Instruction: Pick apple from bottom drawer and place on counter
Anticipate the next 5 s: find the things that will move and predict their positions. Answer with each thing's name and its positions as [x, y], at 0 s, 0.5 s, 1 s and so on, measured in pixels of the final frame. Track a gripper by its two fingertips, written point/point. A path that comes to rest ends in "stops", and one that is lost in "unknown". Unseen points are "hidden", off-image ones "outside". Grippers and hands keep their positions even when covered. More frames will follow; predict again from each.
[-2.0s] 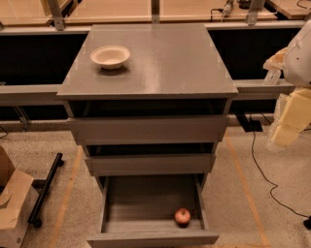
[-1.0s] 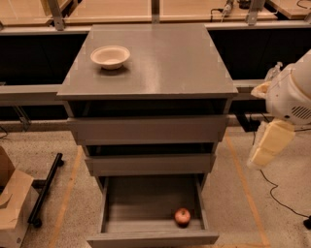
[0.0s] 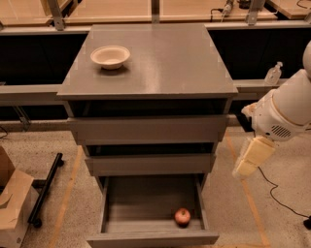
robot gripper with cream fingers: [238, 177]/[235, 171] [210, 194]/[208, 188] [183, 210]/[182, 205] [181, 215]/[180, 209] [176, 219]/[175, 214] [180, 216]/[178, 210] [178, 218]/[177, 212] [177, 214]/[176, 209] [175, 210]/[175, 206] [175, 209]/[174, 205] [175, 214]/[174, 209]

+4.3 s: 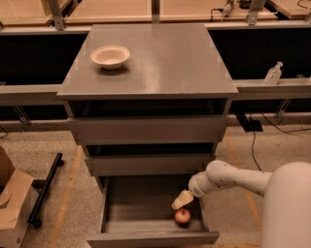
red apple: [182, 216] [182, 216] [182, 216] [182, 216] [182, 216] [182, 216] [182, 216] [181, 217] [181, 214] [182, 209] [187, 204]
robot gripper with cream fingers: [174, 208]/[174, 203] [175, 212]/[174, 207] [175, 217]/[175, 211] [175, 220]/[175, 214] [174, 222]/[175, 216] [174, 224]/[175, 216] [175, 224]/[176, 215] [176, 224]/[176, 216] [176, 219]/[176, 212] [177, 213]/[177, 207] [181, 209]/[180, 202]

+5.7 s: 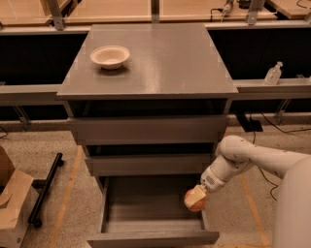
red apple: [195, 201] [206, 189] [212, 184] [221, 177] [236, 157] [235, 149] [233, 134] [230, 102] [222, 72] [209, 60] [197, 59]
robot gripper with cream fingers: [188, 204]/[187, 198] [196, 193]/[197, 187] [202, 188]/[202, 182] [210, 182]/[211, 175] [224, 165]/[225, 155] [222, 157]/[223, 148] [221, 141]/[222, 133] [218, 109]/[219, 101] [209, 77]/[210, 70] [196, 64]/[198, 58] [185, 60]/[188, 55]

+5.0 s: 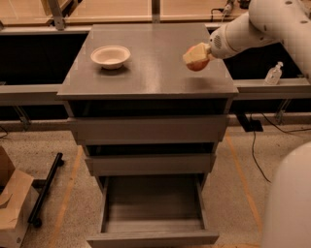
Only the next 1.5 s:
red apple: [197, 59] [187, 62] [182, 72] [181, 80]
robot gripper with cream fingers: [185, 60]/[188, 55] [176, 64]/[178, 59] [167, 66]/[169, 61] [163, 67]/[165, 62]

